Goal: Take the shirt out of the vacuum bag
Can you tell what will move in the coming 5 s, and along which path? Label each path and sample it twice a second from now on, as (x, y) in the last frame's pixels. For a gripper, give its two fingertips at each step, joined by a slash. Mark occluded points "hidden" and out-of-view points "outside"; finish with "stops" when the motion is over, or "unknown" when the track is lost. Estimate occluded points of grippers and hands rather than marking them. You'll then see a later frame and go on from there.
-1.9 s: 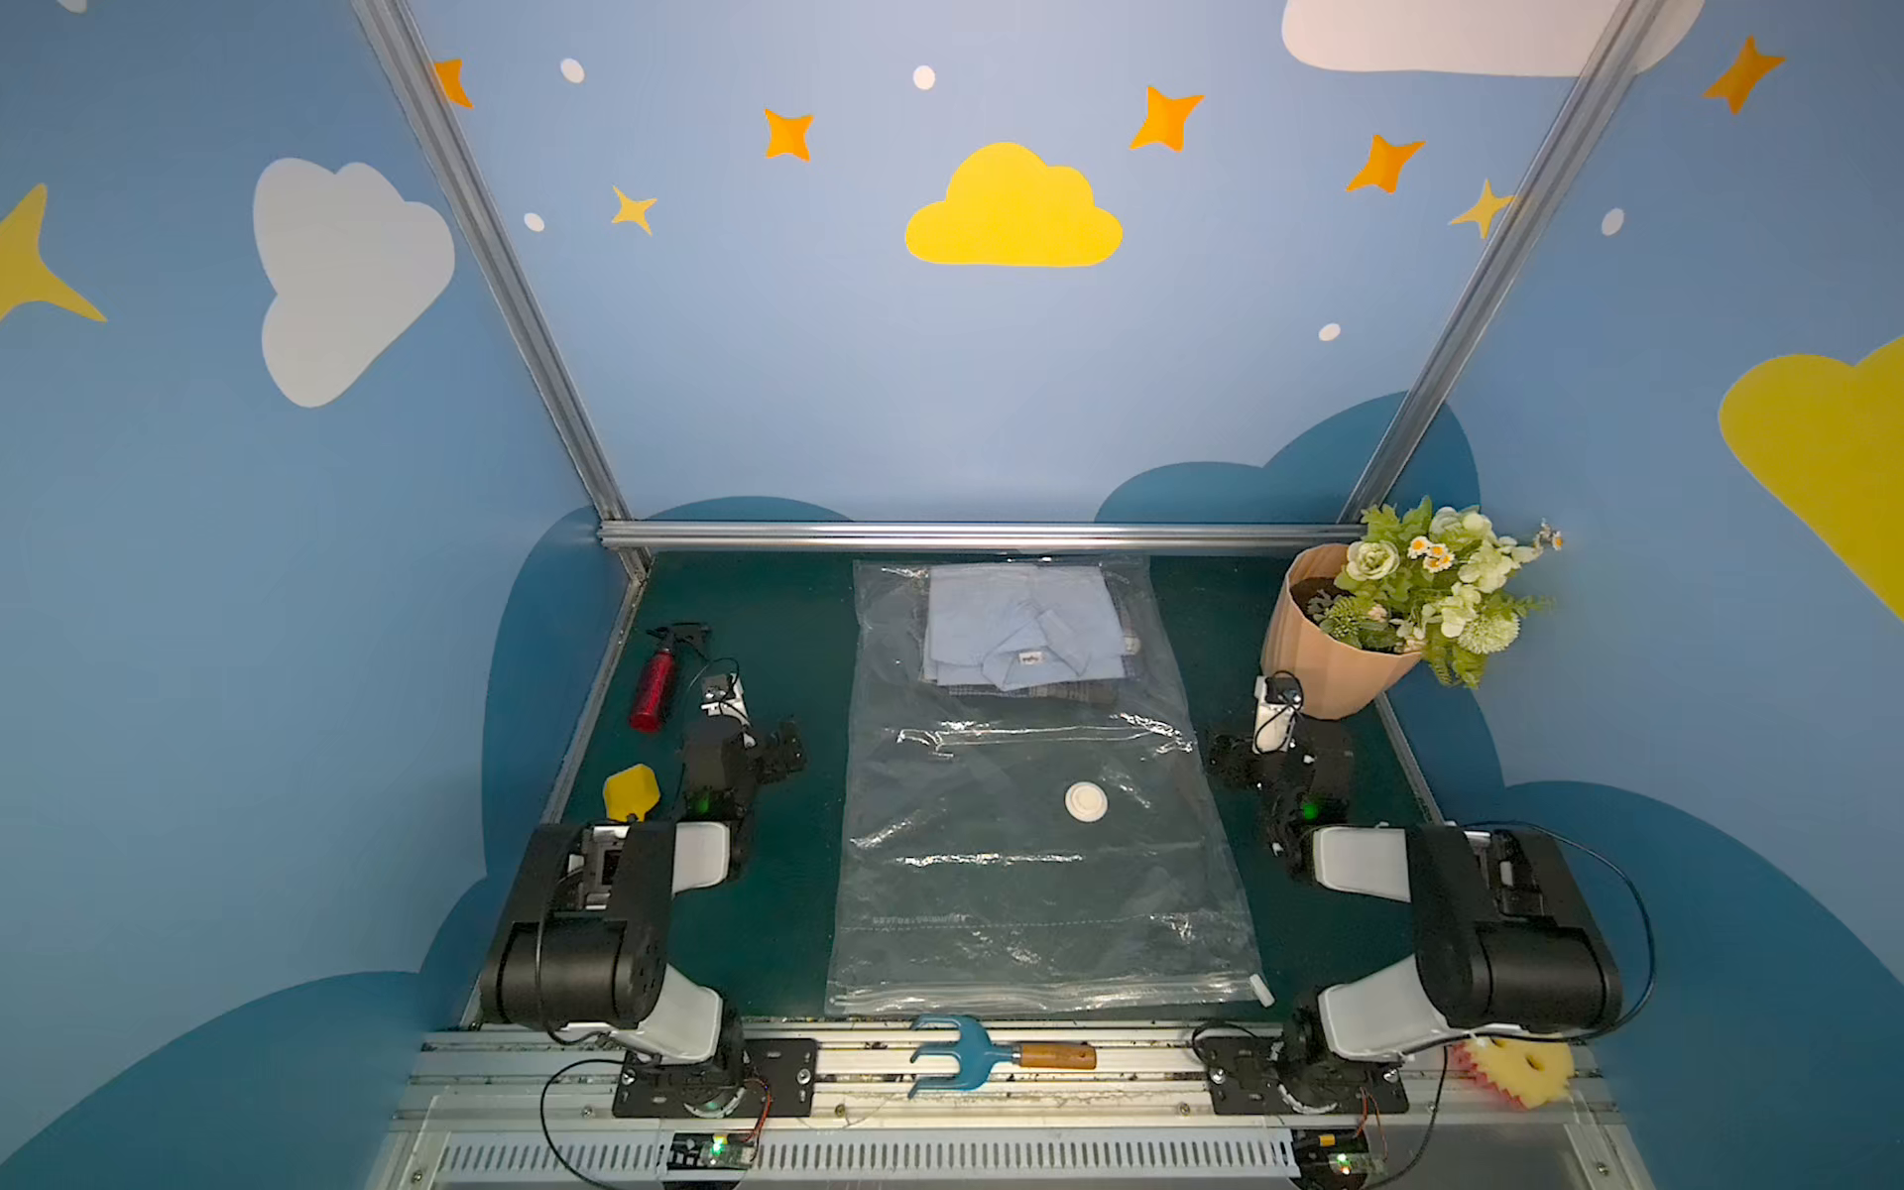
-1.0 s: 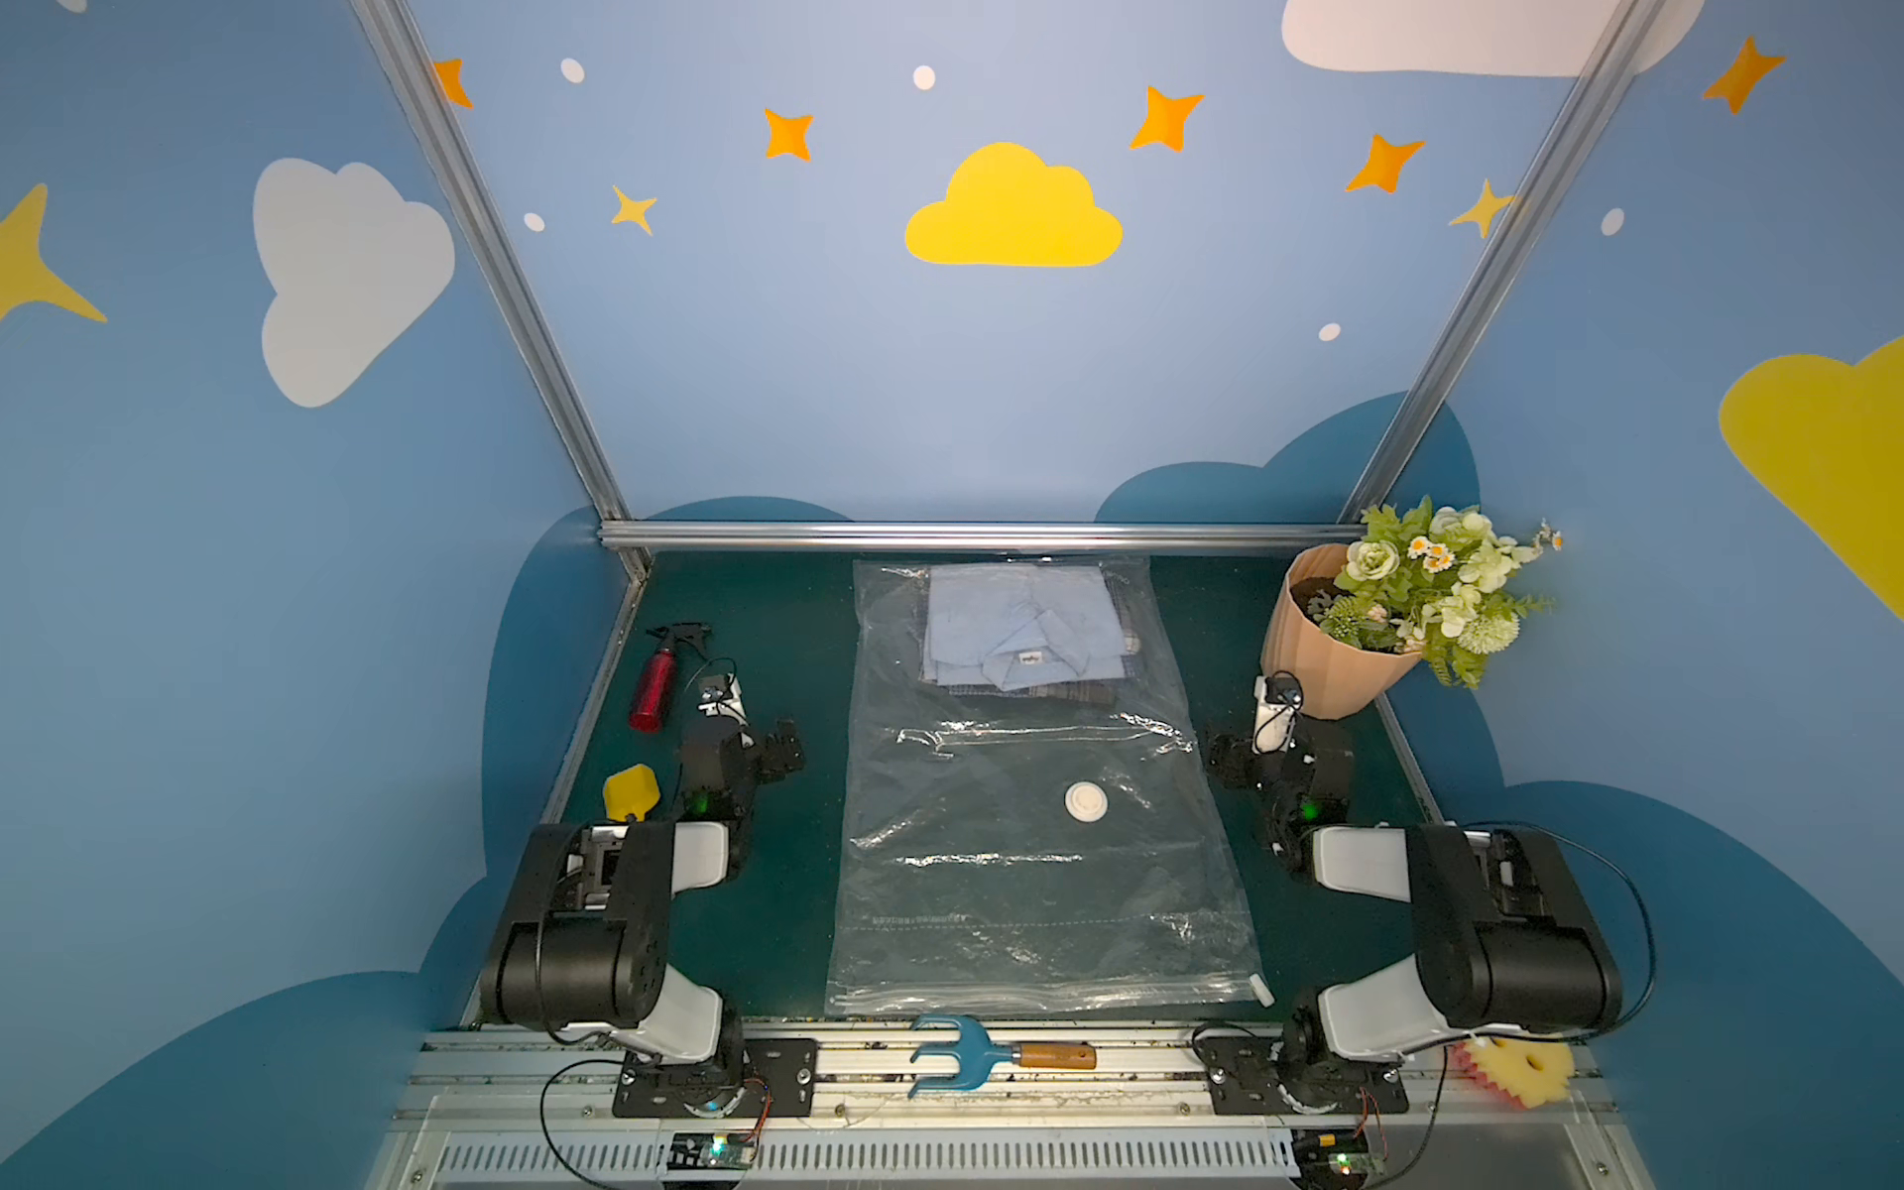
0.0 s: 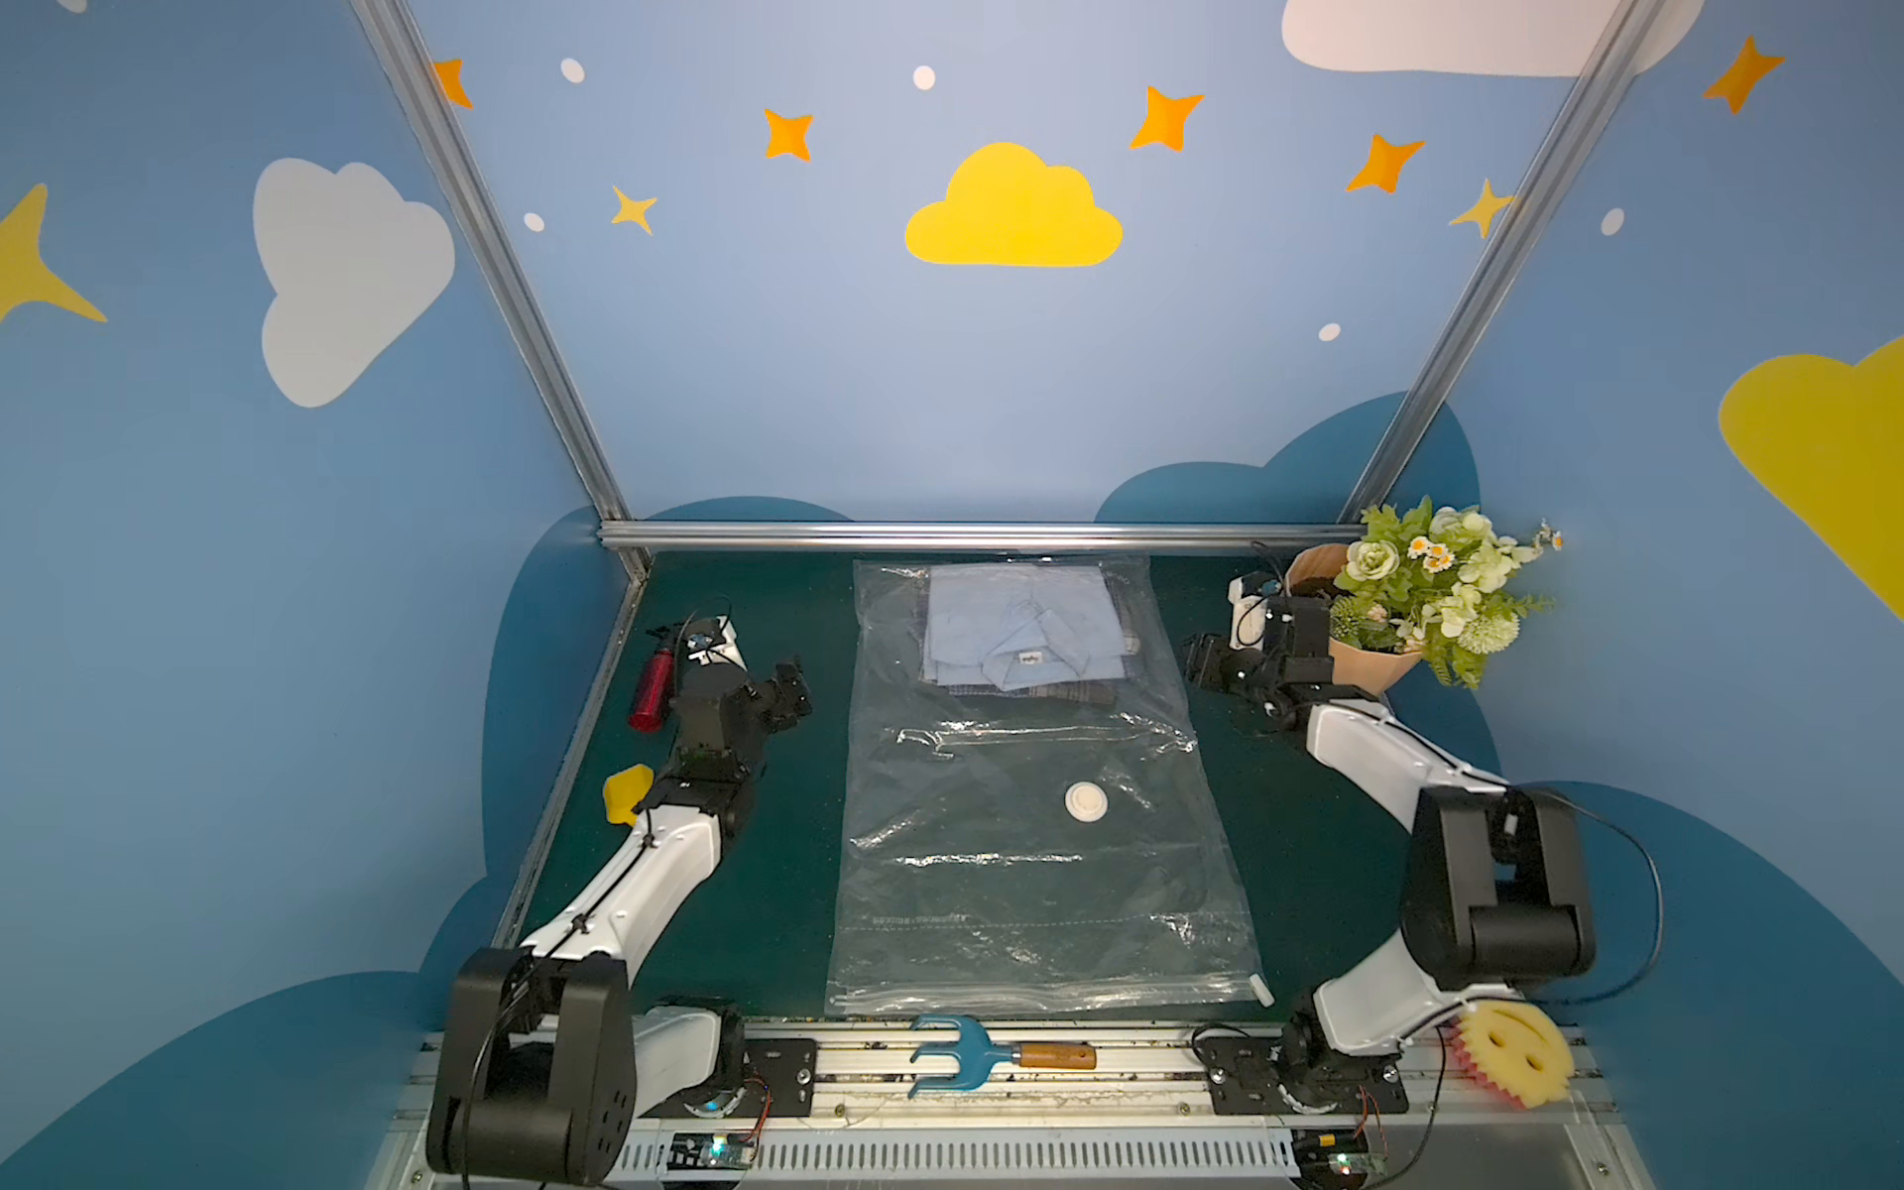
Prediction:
clear plastic vacuum bag: (1032, 797) (1032, 797) (1032, 797) (1028, 784) (1008, 764) stops
robot's left gripper: (738, 677)/(797, 659) (827, 667)/(854, 649) (860, 650)/(877, 632) (870, 633)/(873, 629) (862, 623)/(876, 607) (827, 614)/(858, 597) (945, 793)/(984, 824) (954, 936)/(972, 996) (942, 913)/(958, 963) (952, 915)/(961, 939) (990, 919)/(991, 920)
robot's right gripper: (1182, 646)/(1218, 653) (1155, 629)/(1184, 643) (1140, 629)/(1164, 645) (1102, 614)/(1108, 619) (1096, 591)/(1113, 605) (1153, 572)/(1183, 586) (1173, 696)/(1204, 711) (1175, 757)/(1206, 777) (1173, 776)/(1205, 801) (1149, 665)/(1174, 685) (1089, 623)/(1094, 628)

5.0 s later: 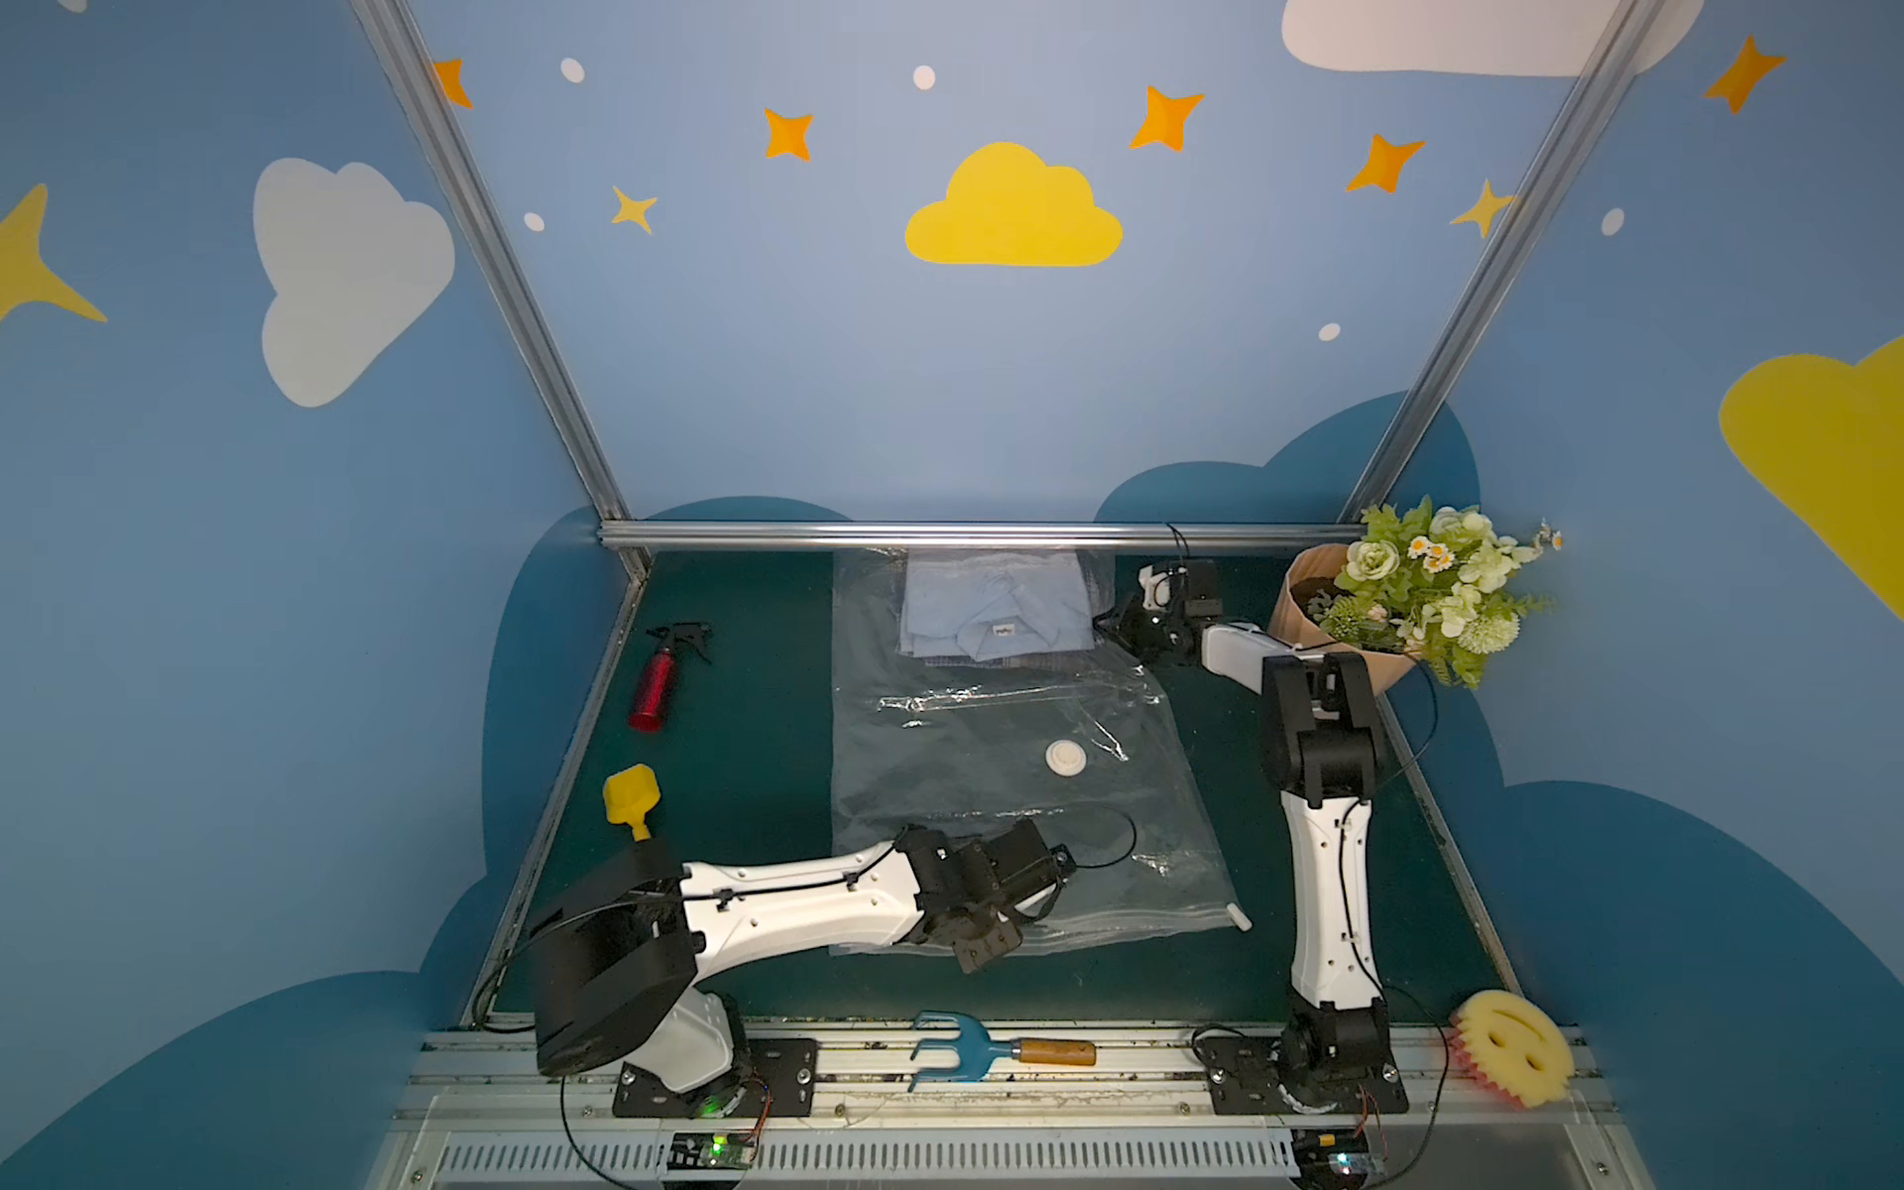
clear plastic vacuum bag: (1011, 756) (990, 761) (989, 757) (993, 746) (1004, 736) (1020, 729) (1033, 718) stops
folded light blue shirt: (997, 604) (932, 614) stops
dark plaid shirt: (1003, 613) (941, 623) (934, 628) (934, 630) (934, 631) (934, 631) (934, 631) hidden hidden hidden hidden
robot's left gripper: (990, 919)/(991, 920) (1028, 926)/(1028, 926) (1029, 887)/(1029, 887) (1072, 818)/(1073, 818) (1106, 778)/(1106, 778) (1121, 748)/(1121, 748) (1142, 712)/(1142, 712) (1170, 684)/(1170, 684) (1173, 694)/(1174, 694) (1172, 688)/(1205, 722) (950, 608)/(982, 614)
robot's right gripper: (1089, 623)/(1094, 628) (1022, 605)/(1034, 614) (1109, 541)/(1130, 553) (1169, 699)/(1190, 709) (1157, 869)/(1172, 880) (1095, 825)/(1115, 840) (1054, 712)/(1079, 735) (1011, 684)/(1034, 709) (991, 648)/(1010, 676) (975, 630)/(990, 653) (980, 643)/(983, 647)

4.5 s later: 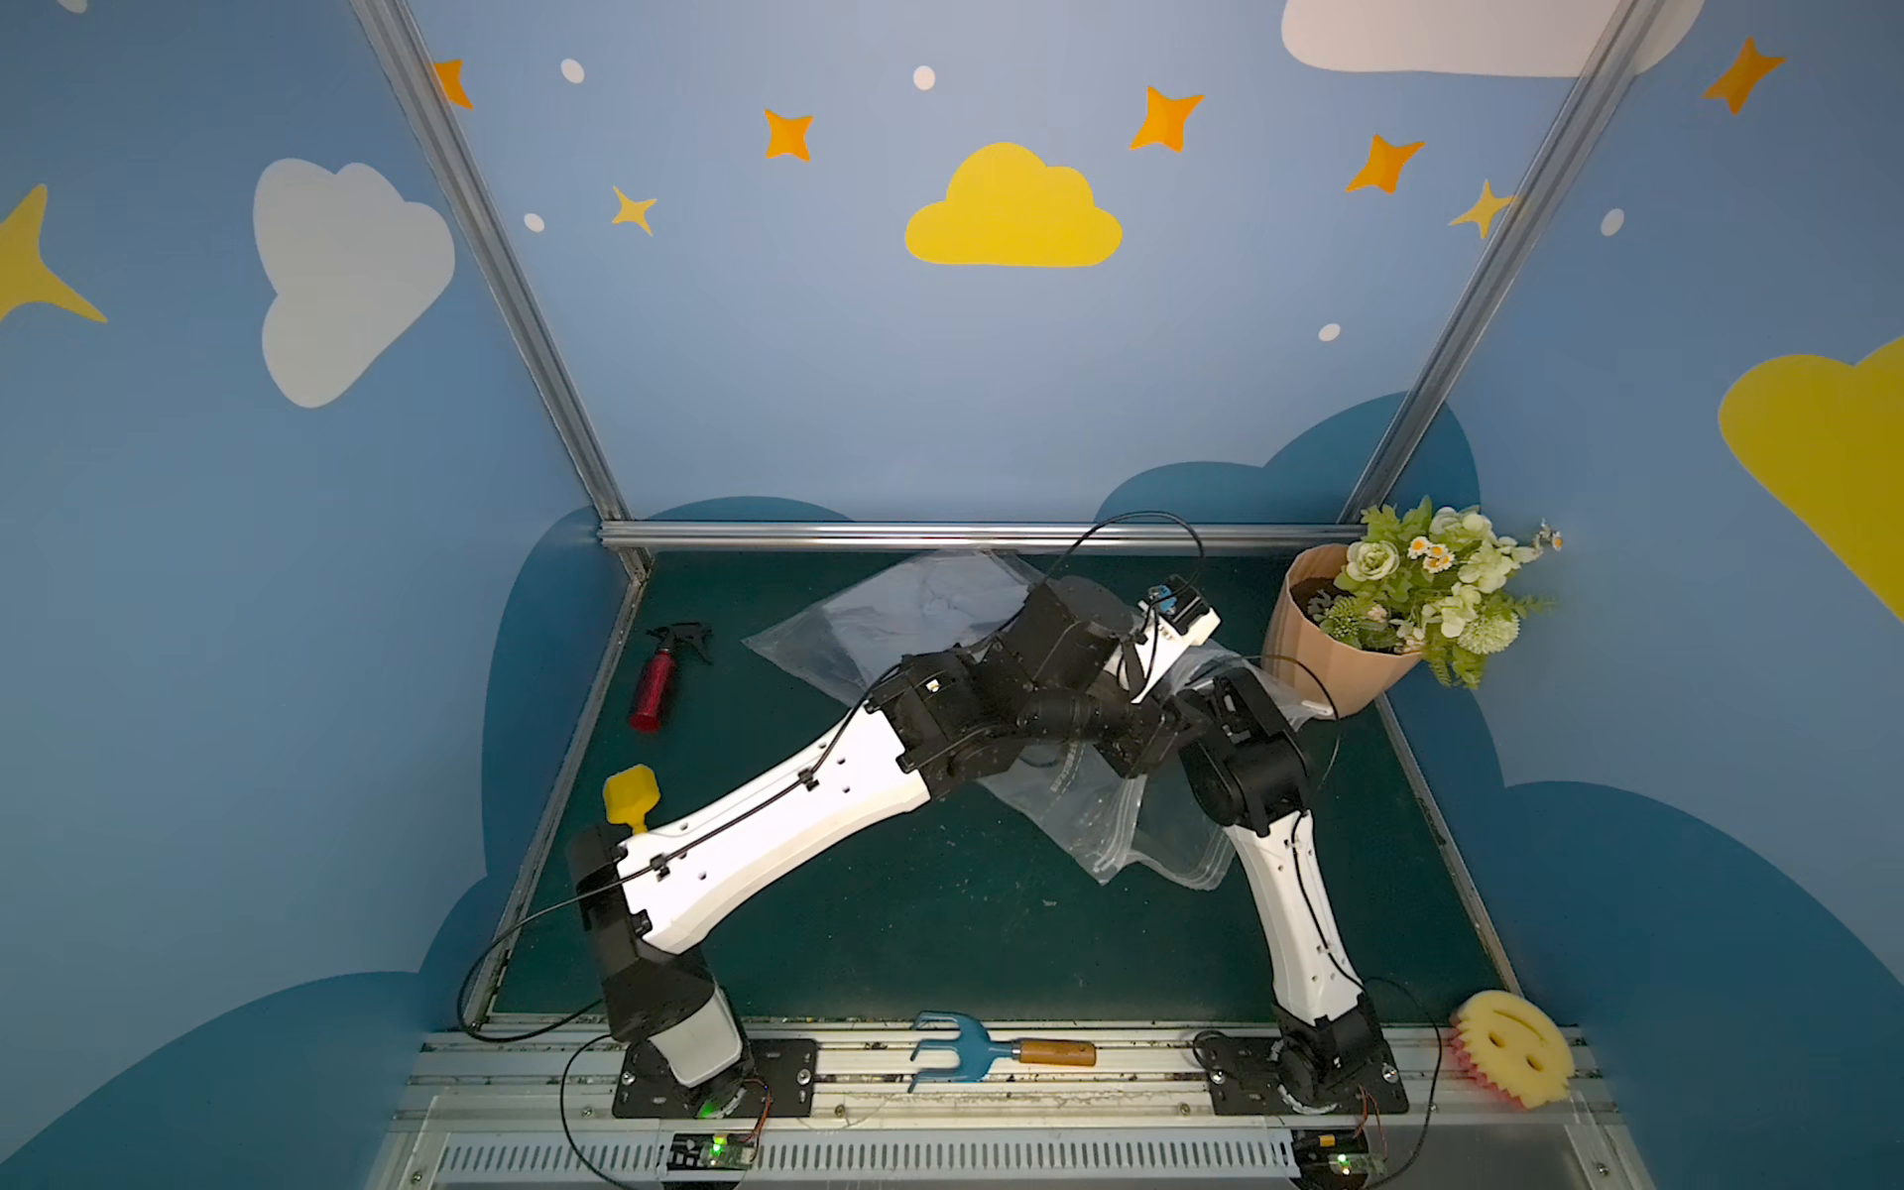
clear plastic vacuum bag: (1041, 708) (1040, 708) (1039, 708) (1040, 709) (1043, 713) (1044, 720) (1043, 730) (1042, 740) (1041, 747) stops
folded light blue shirt: (925, 622) (926, 626) (927, 631) (935, 641) (954, 659) (987, 692) (1029, 735) (1072, 777) (1097, 799) (1111, 806) (1122, 812)
dark plaid shirt: hidden hidden hidden hidden hidden hidden hidden (1077, 797) (1084, 803) (1097, 813) (1107, 821)
robot's left gripper: (1172, 688)/(1205, 721) (950, 608)/(983, 614) (801, 659)/(801, 659) (801, 660)/(801, 660) (800, 656)/(800, 656) (799, 655)/(800, 654) (800, 653)/(800, 653) (800, 652)/(800, 652) (800, 652)/(801, 652) (797, 659)/(815, 637) (771, 640)/(796, 610)
robot's right gripper: (975, 630)/(990, 653) (980, 643)/(983, 647) (988, 649)/(991, 652) (990, 653)/(993, 656) (1010, 663)/(1013, 666) (1055, 713)/(1058, 716) (1103, 767)/(1106, 770) (1158, 808)/(1161, 812) (1196, 839)/(1204, 848) (1228, 819)/(1266, 859) (1317, 773)/(1353, 825)

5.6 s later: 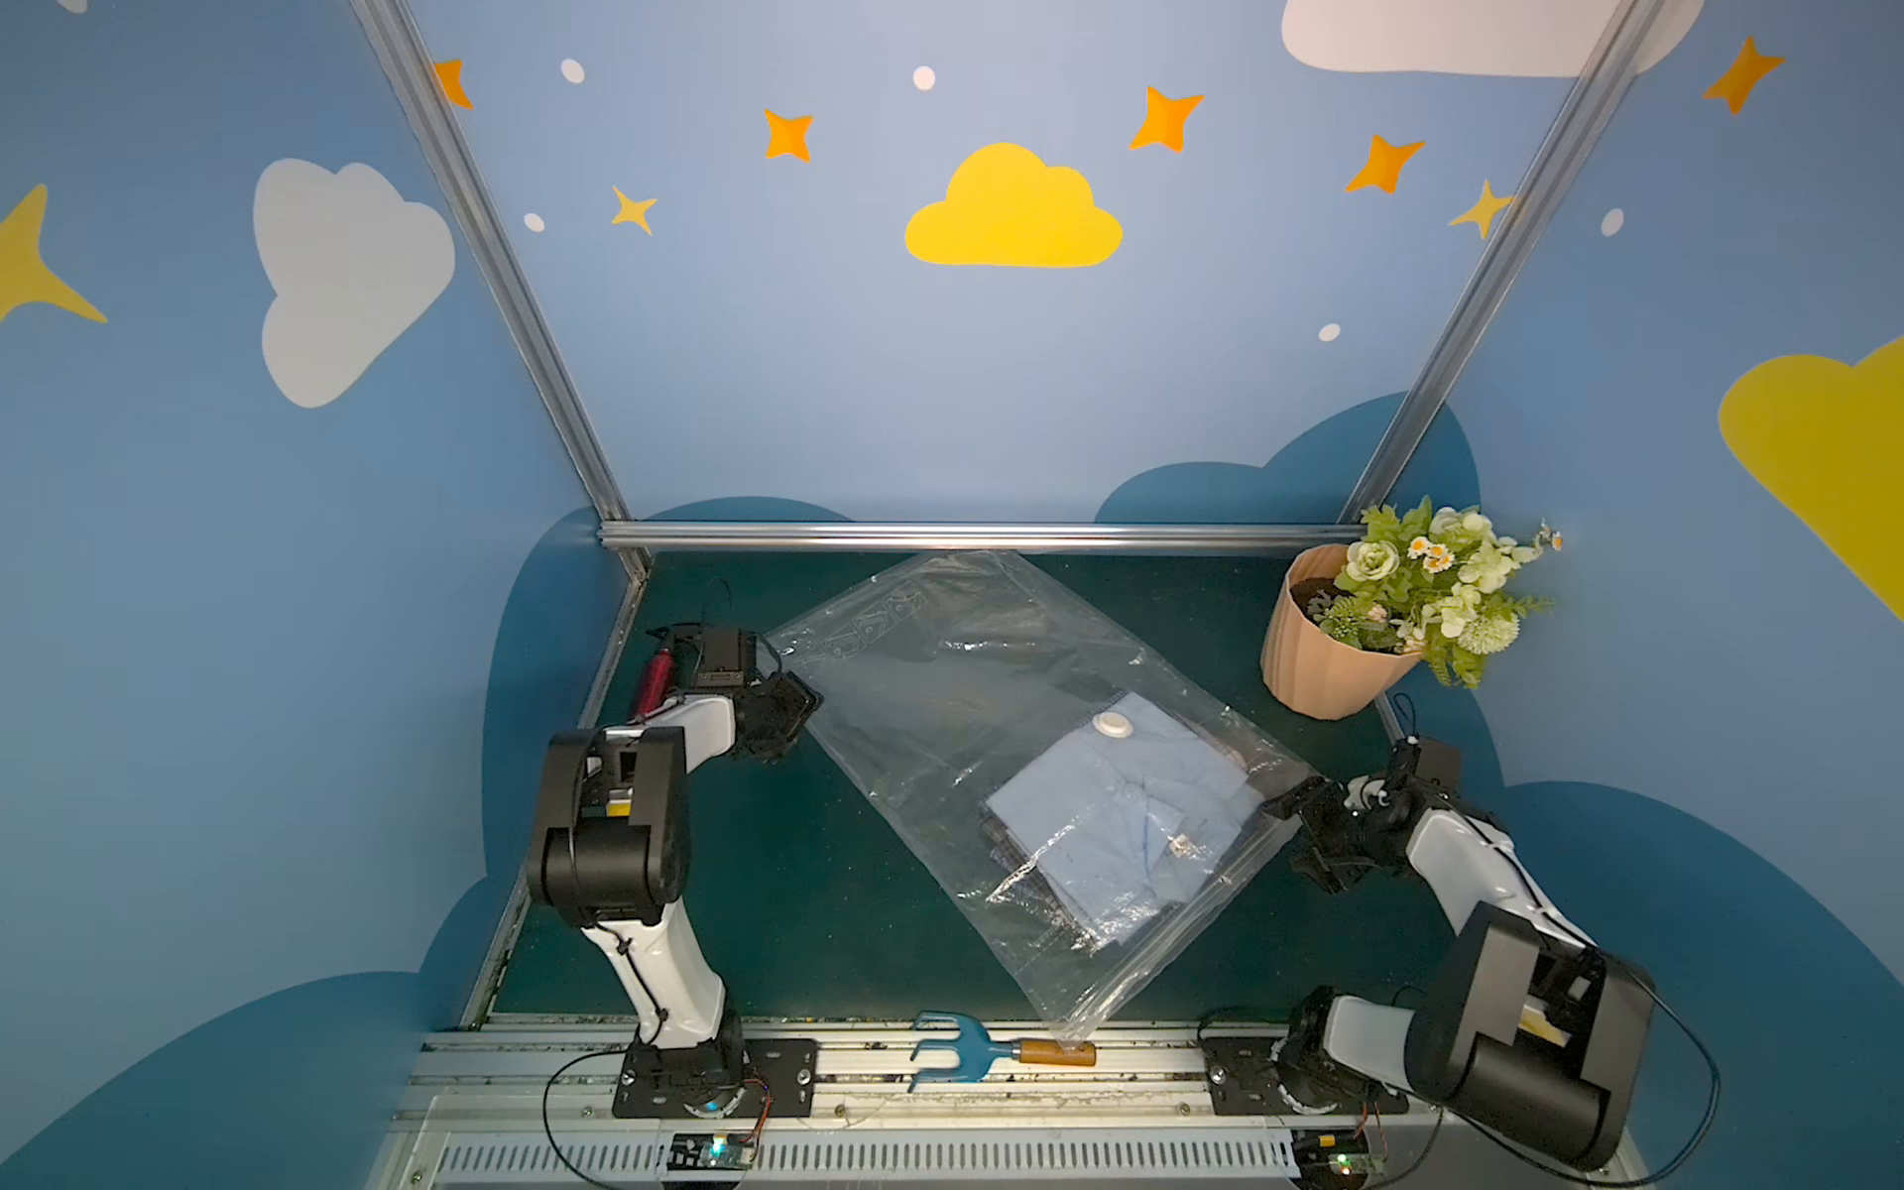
clear plastic vacuum bag: (1038, 762) (1032, 759) (983, 719) (912, 711) (849, 711) (840, 713) (832, 713) (826, 712) (819, 711) stops
folded light blue shirt: (1122, 812) (1113, 809) (1041, 752) (971, 730) (915, 719) stops
dark plaid shirt: (1107, 821) (1098, 818) (1028, 761) (961, 741) (906, 731) (901, 725) (898, 723) (898, 723) (898, 723) (898, 723) hidden
robot's left gripper: (798, 732)/(822, 697) (814, 707)/(820, 699) (775, 601)/(775, 601) (698, 585)/(698, 585) (614, 659)/(614, 658) (594, 685)/(620, 653) (653, 617)/(702, 586) (918, 682)/(974, 688) (1003, 731)/(1054, 755) (975, 745)/(1010, 768) (999, 733)/(999, 733)
robot's right gripper: (1265, 808)/(1293, 854) (1234, 811)/(1250, 833) (1157, 747)/(1170, 764) (1062, 706)/(1074, 720) (1016, 677)/(1029, 690) (998, 652)/(1017, 671) (1082, 630)/(1110, 652) (1120, 680)/(1150, 700) (1172, 695)/(1205, 723) (1166, 699)/(1196, 726) (1133, 708)/(1152, 728)

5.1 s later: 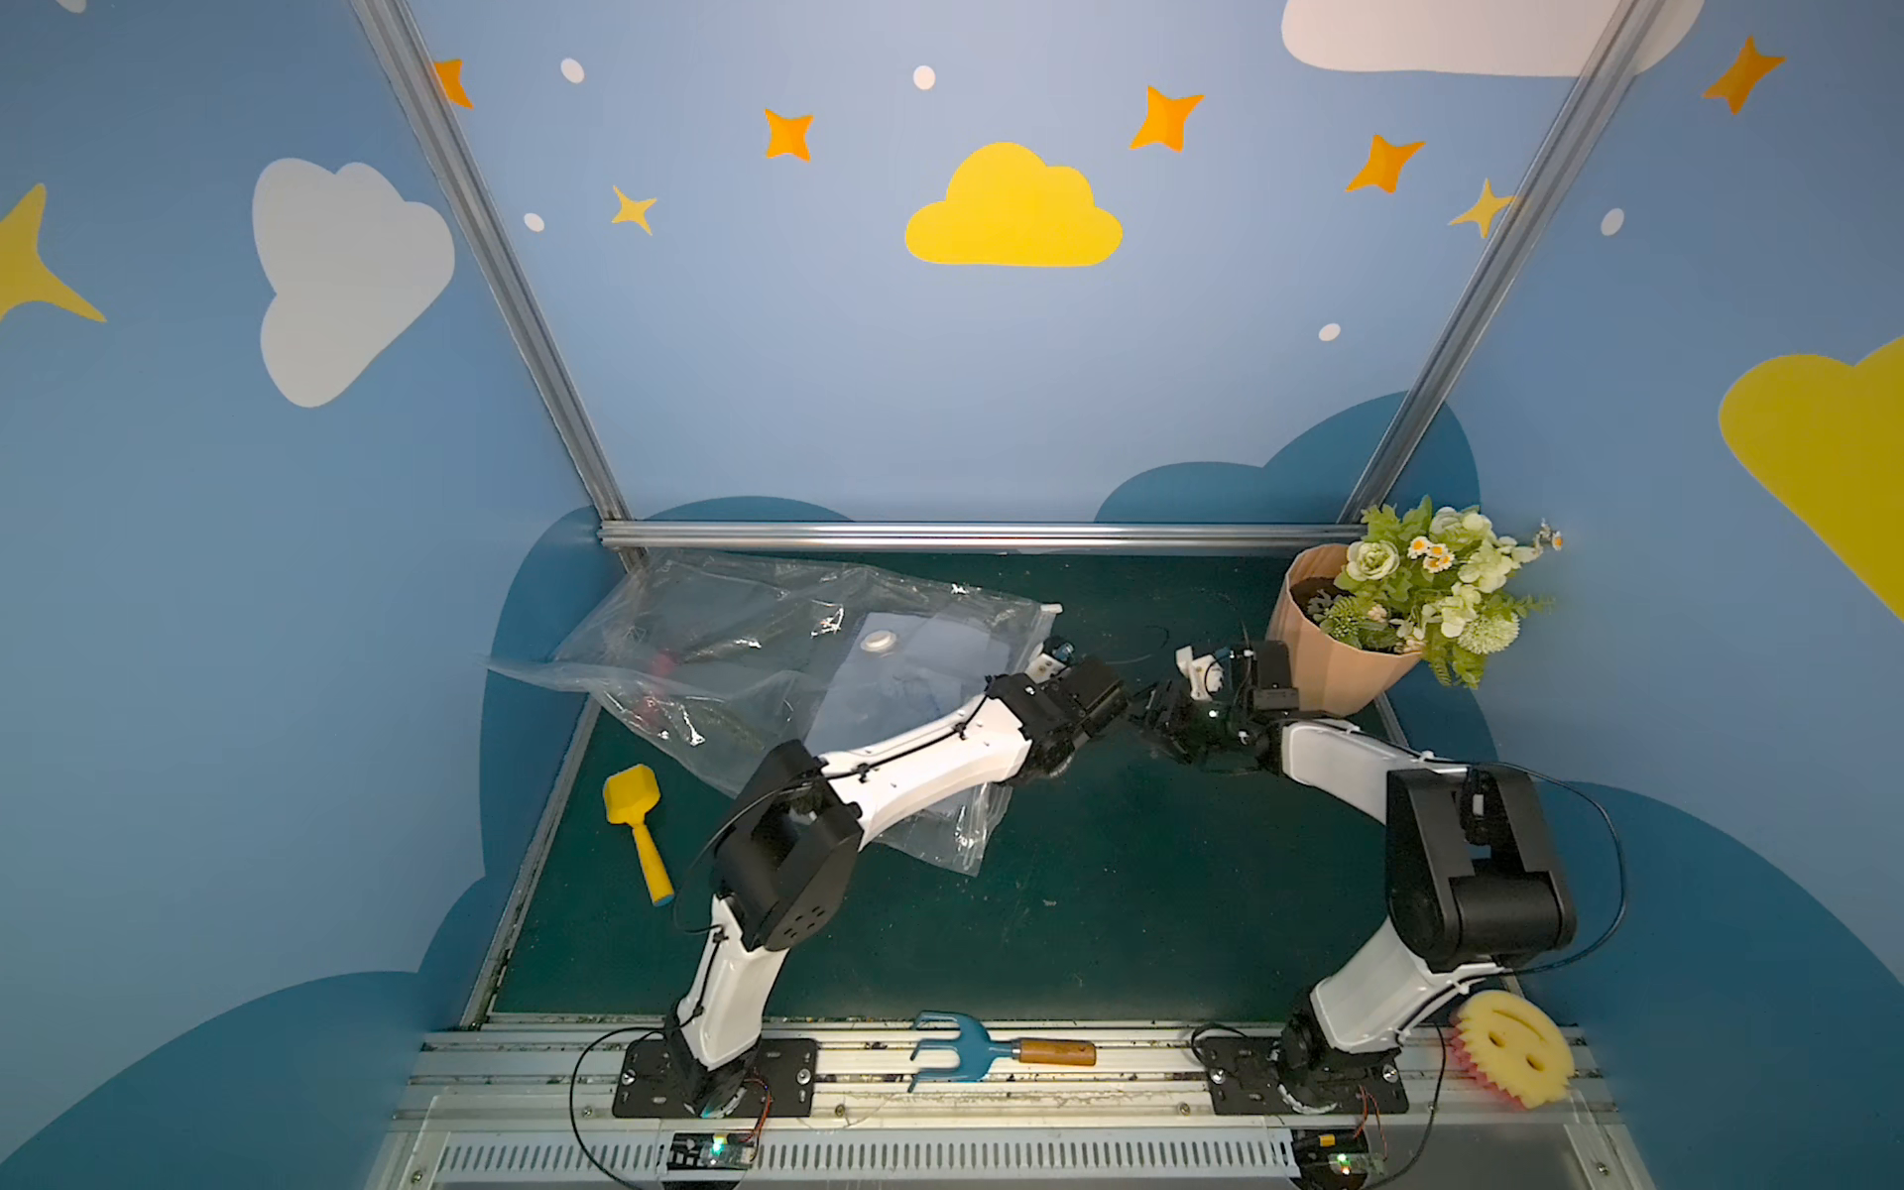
folded light blue shirt: (907, 708) (910, 711) (910, 711) (910, 711) (914, 713) (923, 716) (931, 720) (957, 724) (967, 726) (992, 725) (1038, 723)
robot's left gripper: (998, 717)/(999, 717) (977, 690)/(977, 690) (979, 696)/(979, 696) (977, 691)/(977, 691) (977, 694)/(977, 694) (969, 700)/(969, 700) (960, 697)/(960, 697) (955, 707)/(955, 707) stops
robot's right gripper: (1114, 709)/(1134, 729) (1011, 692)/(1029, 707) (995, 670)/(1010, 683) (992, 676)/(1007, 689) (981, 675)/(993, 685) (985, 679)/(985, 679) (1003, 674)/(1004, 675) (1030, 678)/(1038, 683) (1024, 681)/(1033, 689) (1043, 673)/(1044, 674) (1113, 675)/(1114, 675)

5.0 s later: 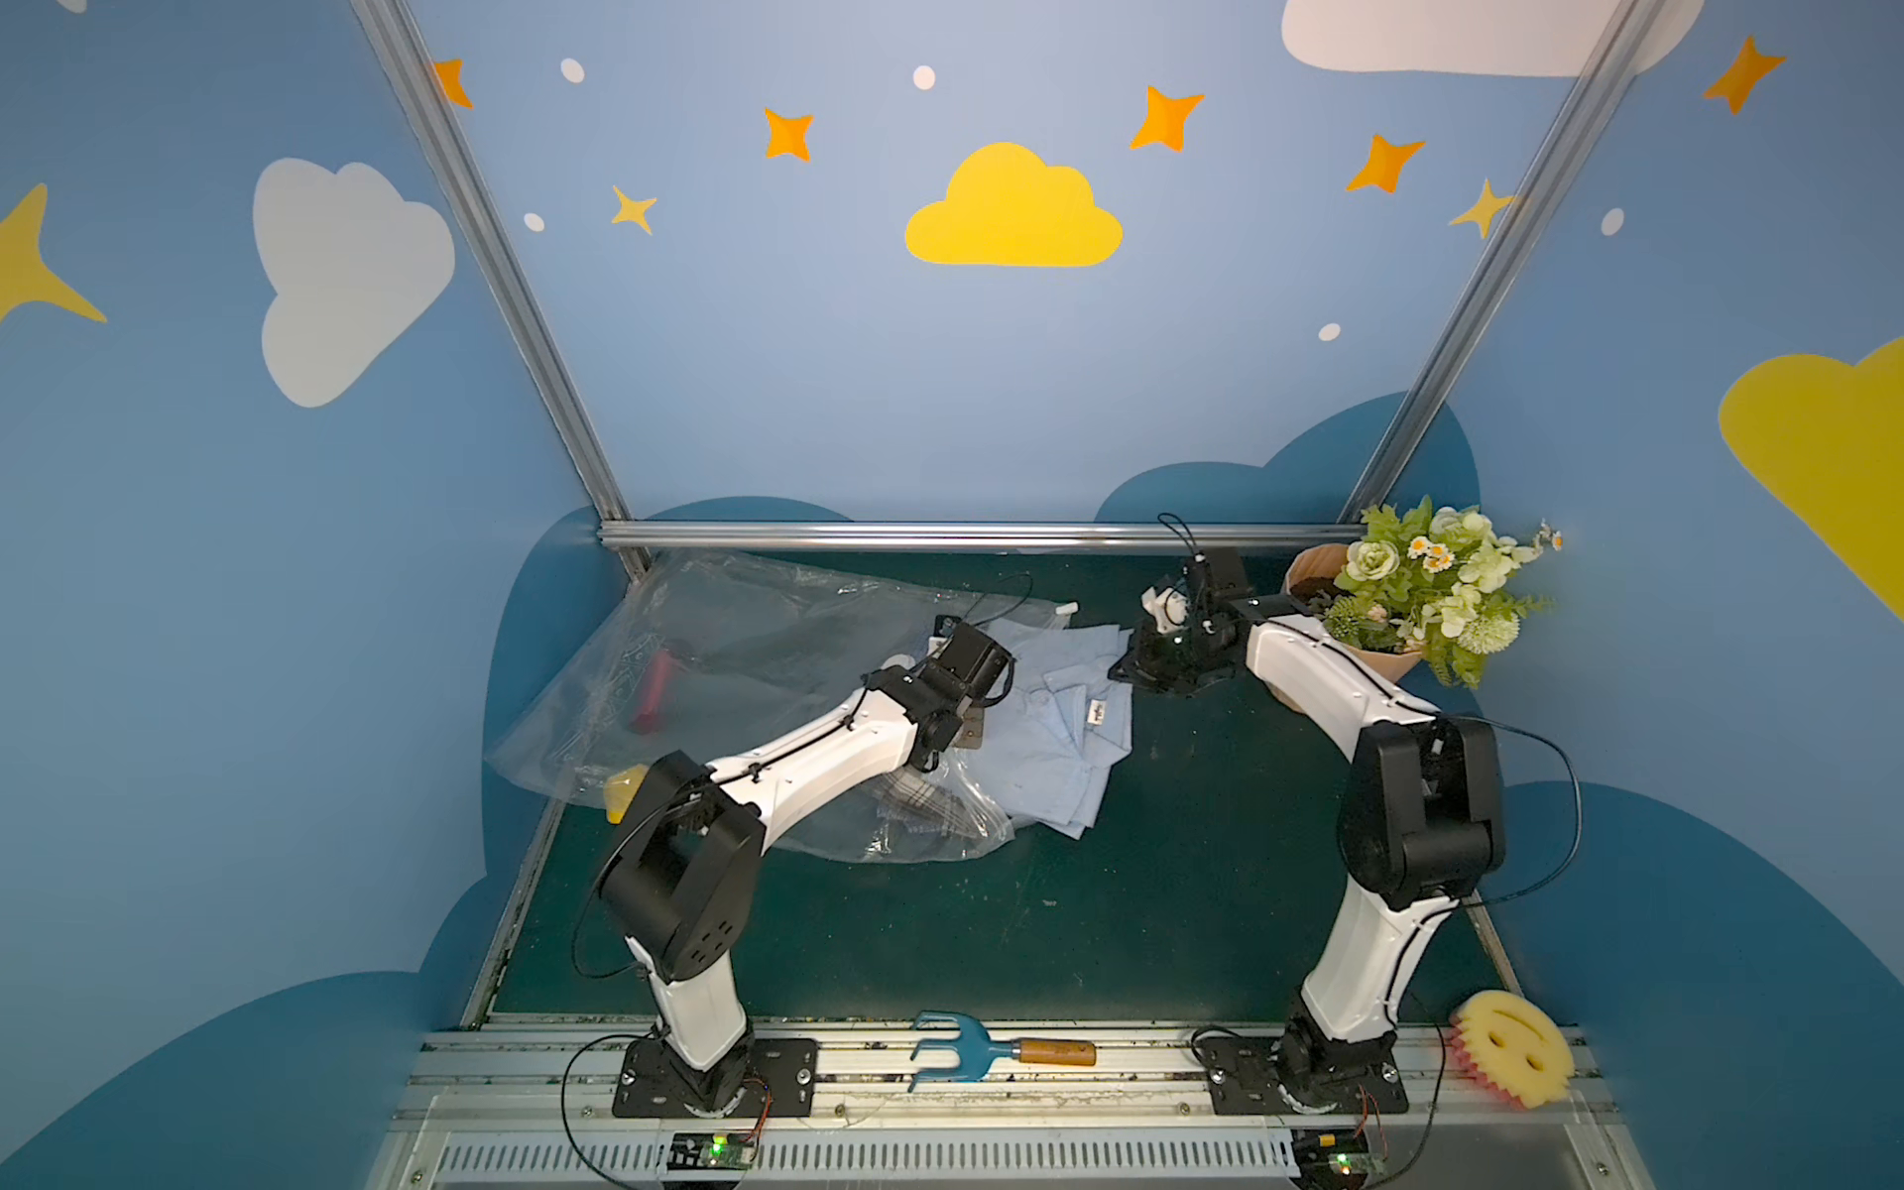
clear plastic vacuum bag: (788, 711) (824, 711) (836, 708) (828, 708) (812, 702) (772, 694) (753, 696) stops
folded light blue shirt: (1038, 723) (1101, 732) (1128, 729) (1139, 758) (1166, 773) (1175, 784) (1160, 768) (1159, 766) (1154, 759) (1169, 699) (1178, 687)
dark plaid shirt: (973, 735) (1006, 738) (1020, 738) (1014, 740) (1003, 738) (960, 716) (931, 714) stops
robot's left gripper: (942, 711)/(943, 711) (950, 712)/(950, 712) (957, 712)/(957, 712) (944, 712)/(944, 713) (889, 689)/(889, 688) (842, 677)/(842, 677) (806, 675)/(806, 675) (808, 678)/(808, 677) (809, 685)/(809, 685) (813, 686)/(813, 686) (851, 692)/(851, 692)
robot's right gripper: (1113, 675)/(1114, 675) (1178, 688)/(1178, 688) (1205, 677)/(1208, 679) (1216, 739)/(1217, 739) (1249, 750)/(1250, 750) (1245, 757)/(1245, 757) (1206, 682)/(1230, 697) (1144, 732)/(1166, 738) (1132, 751)/(1152, 756) (1146, 694)/(1166, 700) (1125, 668)/(1153, 677)

